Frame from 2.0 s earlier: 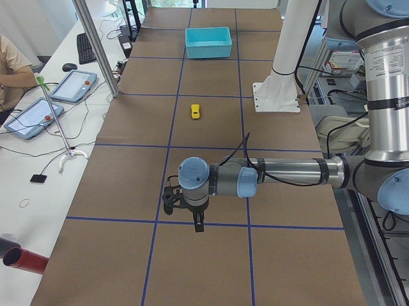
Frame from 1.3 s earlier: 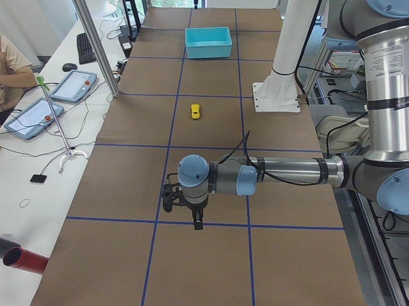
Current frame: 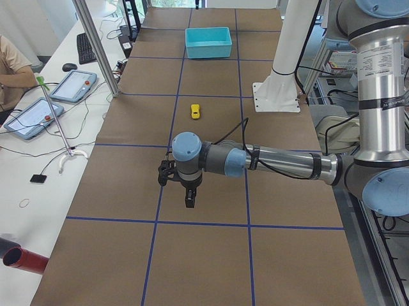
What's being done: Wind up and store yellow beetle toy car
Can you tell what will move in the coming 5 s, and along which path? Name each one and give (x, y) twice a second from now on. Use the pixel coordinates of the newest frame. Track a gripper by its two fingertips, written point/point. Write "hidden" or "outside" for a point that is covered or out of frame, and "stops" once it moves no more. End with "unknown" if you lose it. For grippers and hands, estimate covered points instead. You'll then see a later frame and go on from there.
robot's left gripper: (192, 206)/(194, 184) (187, 166)/(196, 150) (192, 128)/(204, 117) (197, 108)/(210, 99) (192, 96)/(205, 89) (183, 99)/(198, 98) (181, 100)/(196, 101) (186, 99)/(201, 100) (188, 102)/(200, 103) stops

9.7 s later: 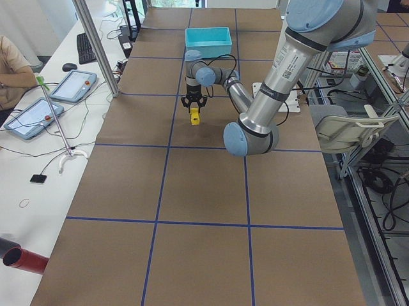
yellow beetle toy car: (195, 116) (192, 121) (190, 124) (189, 126) (189, 128) (189, 130) (190, 132) (190, 135) (192, 138) stops
robot's left gripper: (190, 112)/(199, 112) (186, 119)/(195, 119) (186, 122)/(194, 123) (186, 124)/(194, 124) (186, 124)/(194, 124) (186, 124)/(194, 125) (186, 126)/(194, 127) (186, 130)/(195, 130) (188, 133)/(197, 134) (189, 135)/(198, 136) (190, 136)/(198, 136)

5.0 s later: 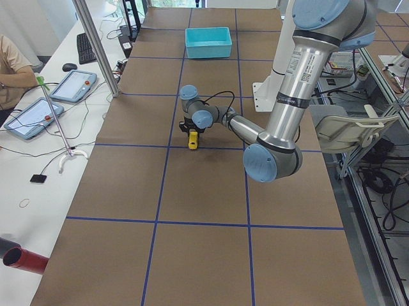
yellow beetle toy car: (193, 140) (193, 142) (194, 143) (194, 145) (194, 147) (194, 148) (194, 150) (195, 152) (197, 140) (201, 109) (206, 79)
robot's left gripper: (190, 136)/(198, 136) (190, 137)/(199, 138) (190, 139)/(199, 139) (190, 140)/(199, 140) (190, 142)/(199, 142) (191, 144)/(199, 144) (191, 146)/(200, 147) (192, 148)/(200, 149) (192, 148)/(201, 149) (188, 146)/(204, 147) (182, 148)/(199, 149)

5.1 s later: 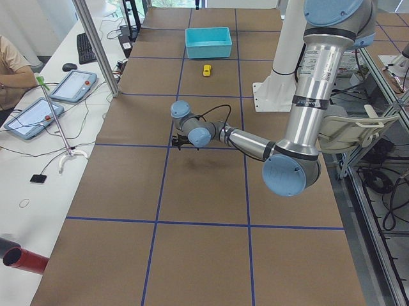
robot's left gripper: (180, 150)/(196, 150) (168, 159)/(184, 152) (159, 172)/(170, 158) (159, 190)/(164, 171) (162, 210)/(163, 188) (165, 219)/(168, 196) (164, 222)/(168, 200) (165, 220)/(169, 198) (167, 220)/(171, 198) (170, 221)/(174, 198) (172, 218)/(175, 195)
robot's right gripper: (198, 13)/(198, 7) (198, 13)/(198, 7) (194, 13)/(194, 7) (194, 16)/(192, 10) (208, 23)/(199, 18) (210, 31)/(198, 29) (213, 42)/(200, 42) (215, 50)/(202, 51) (217, 57)/(205, 57) (217, 60)/(205, 60) (217, 61)/(205, 62)

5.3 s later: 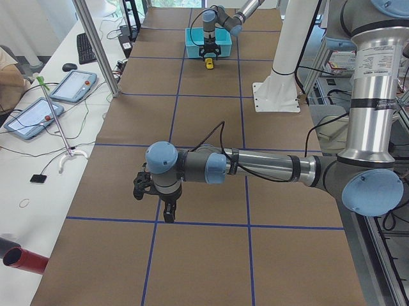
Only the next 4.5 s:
yellow beetle toy car: (209, 63) (209, 63) (205, 50) (201, 35) (203, 25) (207, 27) (207, 34) (208, 38) (209, 42) (210, 45)
robot's left gripper: (172, 218)/(175, 195) (174, 220)/(179, 197) (175, 221)/(181, 198) (177, 222)/(183, 199) (180, 224)/(186, 201) stops
robot's right gripper: (217, 62)/(205, 63) (216, 64)/(205, 64) (213, 64)/(207, 64) (204, 43)/(197, 43) (209, 26)/(202, 26) (210, 31)/(204, 32) (211, 39)/(206, 40) (213, 45)/(207, 46) (215, 45)/(207, 47) (212, 37)/(201, 38)

